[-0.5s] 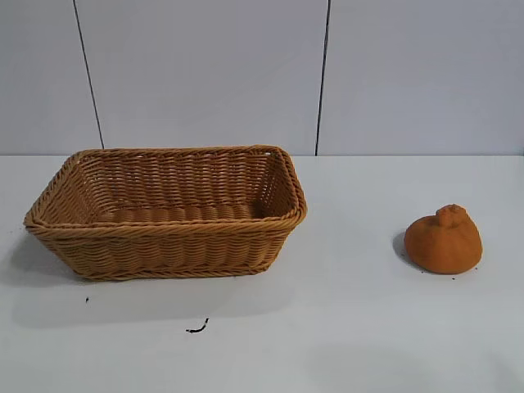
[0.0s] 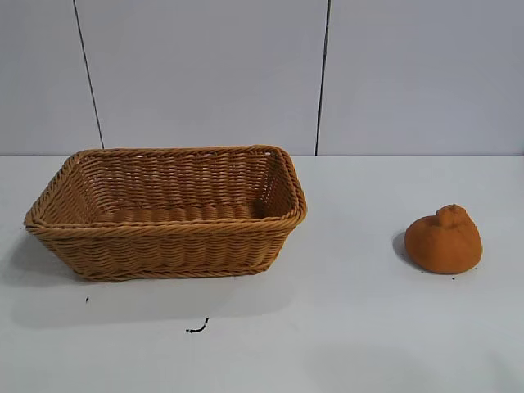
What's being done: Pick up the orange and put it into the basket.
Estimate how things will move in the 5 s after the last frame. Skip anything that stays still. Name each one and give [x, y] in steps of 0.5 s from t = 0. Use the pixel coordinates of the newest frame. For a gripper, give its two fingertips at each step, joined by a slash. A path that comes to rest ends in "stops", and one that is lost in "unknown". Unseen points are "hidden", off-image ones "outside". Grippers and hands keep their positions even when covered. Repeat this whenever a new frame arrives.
orange with knobby top: [444, 241] [444, 241] [444, 241] [444, 241] [444, 241] [446, 242] [446, 215] [409, 100] [306, 76] [228, 150] [201, 202]
black robot gripper: outside outside outside [449, 134]/[522, 146] [427, 191]/[513, 204] [406, 239]/[483, 252] [435, 218]/[464, 207] [397, 102]/[429, 88] [294, 78]/[327, 65] [218, 153]/[246, 141] [168, 166]/[229, 163]

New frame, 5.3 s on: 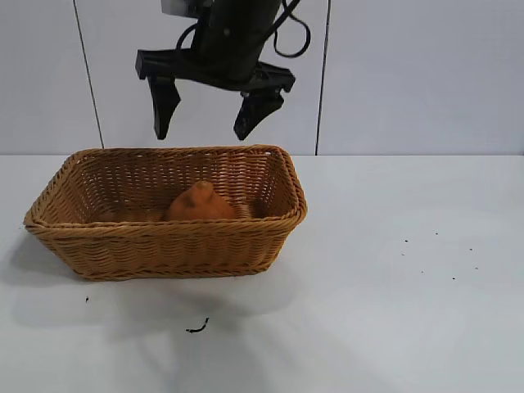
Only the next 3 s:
black robot gripper: [161, 139]/[241, 140] [284, 100]/[355, 101] [397, 89]/[469, 94] [437, 130]/[514, 132] outside outside outside

